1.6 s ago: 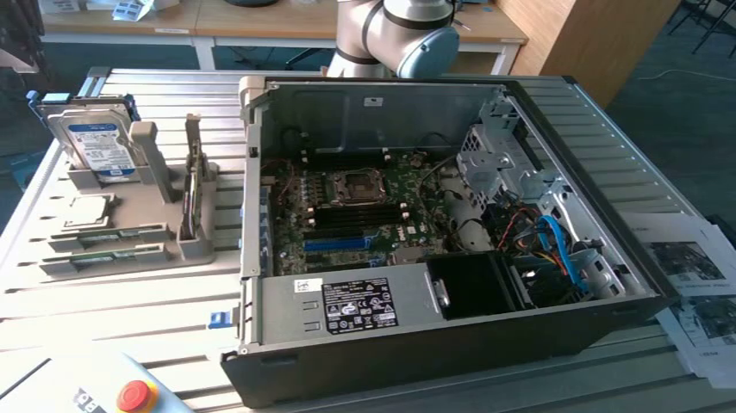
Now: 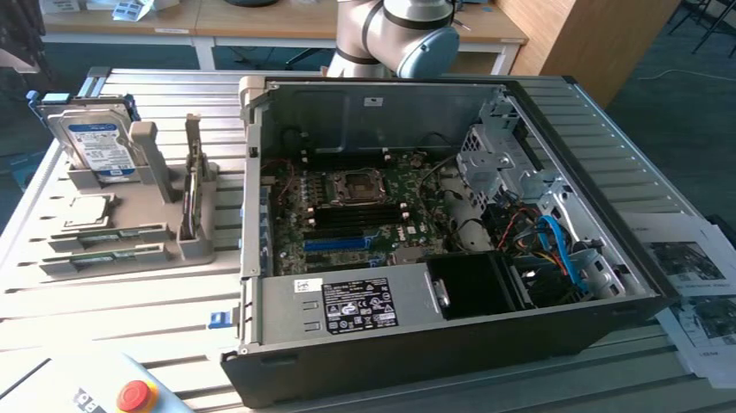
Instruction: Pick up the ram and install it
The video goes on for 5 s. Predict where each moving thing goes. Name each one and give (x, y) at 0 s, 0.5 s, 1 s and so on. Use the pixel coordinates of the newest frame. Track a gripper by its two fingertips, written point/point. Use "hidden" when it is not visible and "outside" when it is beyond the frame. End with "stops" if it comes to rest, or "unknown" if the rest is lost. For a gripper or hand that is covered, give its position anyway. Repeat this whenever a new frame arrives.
gripper: (45, 86)/(45, 86) (49, 87)/(49, 87) (49, 87)/(49, 87) (49, 86)/(49, 87) (49, 87)/(49, 87) (52, 92)/(52, 92) (56, 99)/(56, 99) (60, 106)/(60, 106) (63, 113)/(63, 113) (67, 119)/(67, 119) (67, 119)/(67, 120)

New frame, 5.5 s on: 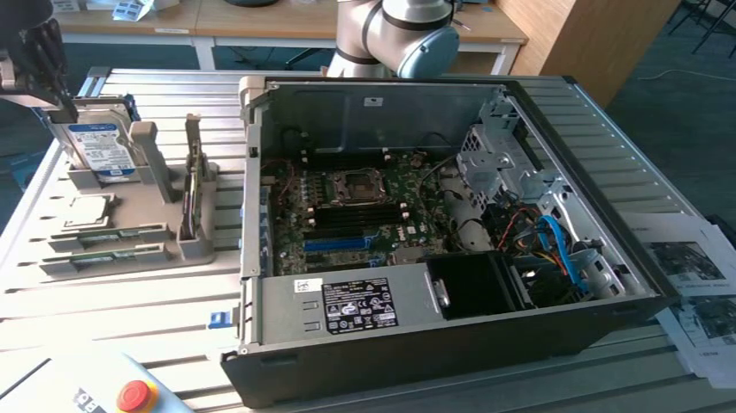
gripper: (67, 120)/(67, 120) (65, 124)/(65, 124) (60, 134)/(60, 134) (56, 140)/(56, 140) (53, 146)/(53, 146) (53, 147)/(53, 147) (55, 152)/(55, 152) (58, 160)/(58, 160) stops

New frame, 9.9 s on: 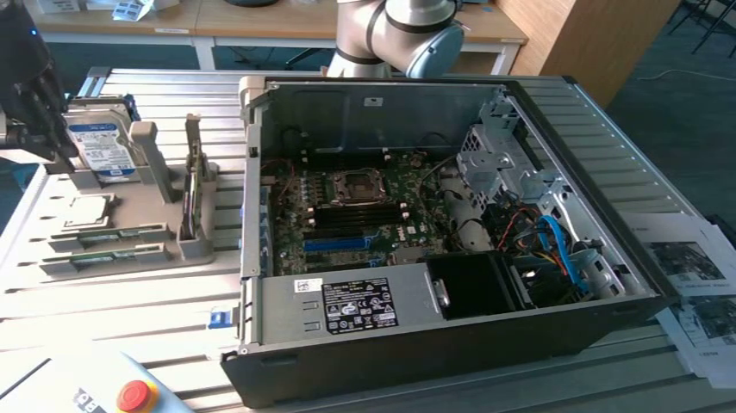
gripper: (68, 157)/(64, 171) (68, 158)/(64, 172) (71, 163)/(68, 177) (75, 169)/(71, 183) (78, 174)/(75, 188) (81, 179)/(78, 193) (84, 183)/(80, 197) (86, 187)/(83, 201) (88, 190)/(85, 204) (91, 195)/(87, 209) (93, 199)/(90, 212)

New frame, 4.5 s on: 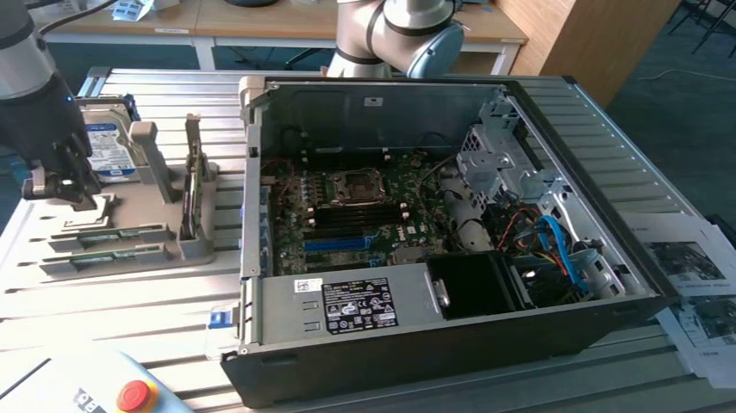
gripper: (91, 195)/(87, 209) (93, 199)/(90, 212) (94, 200)/(91, 214) (94, 200)/(91, 214) (93, 203)/(90, 217) (91, 207)/(88, 221) (90, 210)/(87, 224) (89, 213)/(86, 227) (89, 213)/(86, 227) (91, 215)/(88, 230) (93, 220)/(90, 234)

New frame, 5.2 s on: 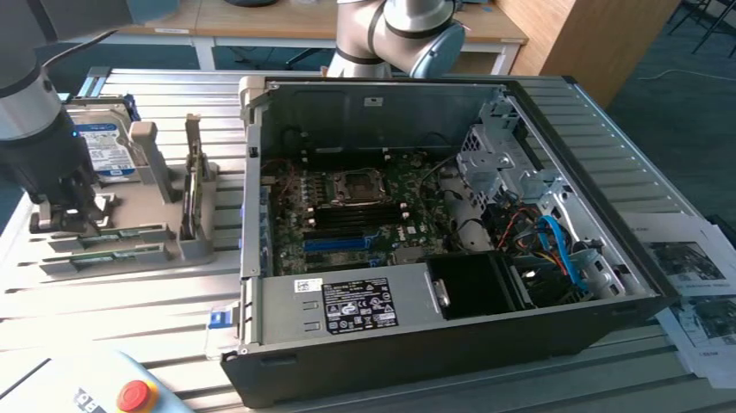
gripper: (94, 221)/(92, 235) (97, 224)/(94, 239) (97, 225)/(94, 239) (99, 225)/(96, 239) (102, 225)/(100, 239) (105, 224)/(102, 238) (105, 224)/(102, 238) (108, 224)/(106, 238) (114, 224)/(112, 238) stops

